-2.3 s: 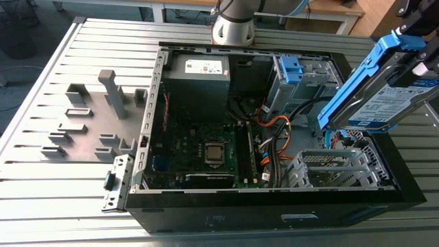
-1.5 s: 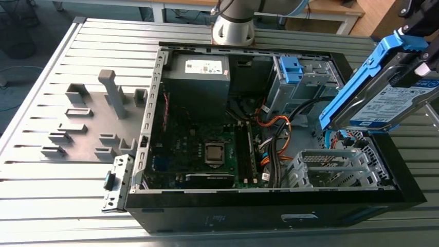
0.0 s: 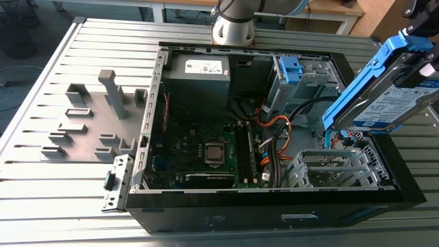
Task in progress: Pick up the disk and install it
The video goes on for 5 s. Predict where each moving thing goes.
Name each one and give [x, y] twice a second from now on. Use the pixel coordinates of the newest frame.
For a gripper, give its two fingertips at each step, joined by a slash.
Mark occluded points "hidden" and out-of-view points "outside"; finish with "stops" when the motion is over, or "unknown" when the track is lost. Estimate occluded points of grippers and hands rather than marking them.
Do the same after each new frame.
hard disk in blue caddy: [394, 91] [396, 91] [398, 92] [400, 93] [402, 95] [403, 98] [405, 101] [405, 103] [404, 105] [403, 108] [400, 111]
gripper: [392, 63]/[402, 81] [393, 64]/[403, 81] [395, 64]/[405, 81] [397, 65]/[407, 82] [399, 68]/[410, 86] [402, 71]/[413, 90] [404, 73]/[415, 92] [405, 75]/[416, 94] [404, 77]/[415, 97] [403, 81]/[413, 100] [401, 85]/[412, 104]

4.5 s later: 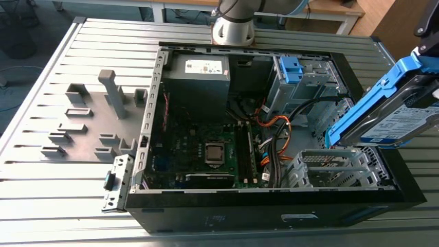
hard disk in blue caddy: [403, 108] [400, 111] [396, 114] [393, 116] [390, 119] [389, 121] [388, 121] [388, 121] [388, 121] [387, 122] [385, 124]
gripper: [403, 81]/[413, 100] [401, 85]/[412, 104] [395, 88]/[405, 107] [391, 92]/[401, 111] [388, 95]/[397, 114] [386, 97]/[395, 116] [385, 98]/[394, 117] [385, 98]/[394, 117] [385, 98]/[394, 117] [384, 98]/[393, 117] [382, 101]/[391, 120]

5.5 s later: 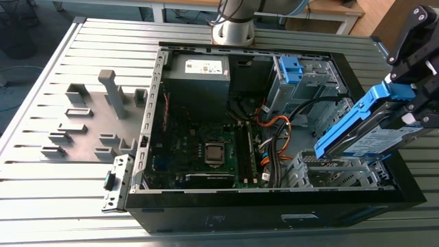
hard disk in blue caddy: [382, 126] [378, 130] [373, 133] [368, 135] [365, 135] [363, 135] [360, 136] [358, 138] [356, 139] [354, 141] [353, 142]
gripper: [380, 103]/[388, 122] [376, 108]/[384, 126] [372, 112]/[380, 130] [367, 114]/[374, 132] [363, 115]/[371, 133] [360, 113]/[367, 131] [357, 115]/[364, 133] [354, 118]/[361, 135] [351, 119]/[358, 136] [349, 119]/[356, 136] [347, 122]/[354, 139]

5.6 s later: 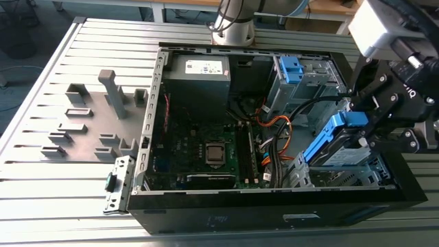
hard disk in blue caddy: [350, 144] [348, 146] [347, 148] [346, 150] [335, 159] [327, 166] stops
gripper: [344, 126]/[350, 143] [341, 129]/[347, 146] [339, 133]/[344, 149] [338, 134]/[343, 151] [337, 134]/[343, 151] [337, 132]/[344, 153] [337, 137]/[342, 149] [339, 143]/[340, 143] [339, 143]/[339, 143] [339, 144]/[339, 144] [339, 147]/[339, 148]

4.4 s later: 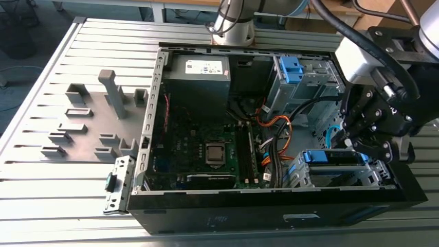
gripper: [339, 144]/[339, 144] [339, 147]/[339, 147] [343, 150]/[343, 150] [352, 151]/[352, 152] [360, 152]/[361, 152] [364, 152]/[365, 153] [365, 153]/[365, 153] [365, 153]/[365, 153] [363, 149]/[366, 157] [362, 144]/[369, 162] [361, 142]/[368, 160]

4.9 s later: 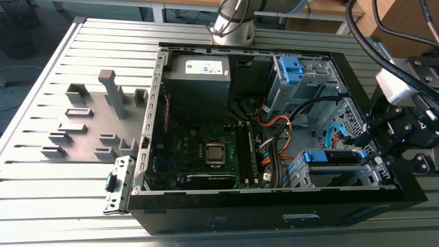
gripper: [361, 143]/[369, 161] [361, 140]/[368, 157] [363, 138]/[370, 155] [363, 137]/[369, 153] [361, 137]/[368, 154] [361, 137]/[368, 153] [362, 140]/[366, 150] [364, 143]/[365, 147] [364, 143]/[365, 147] [360, 143]/[361, 146] [355, 142]/[356, 146]

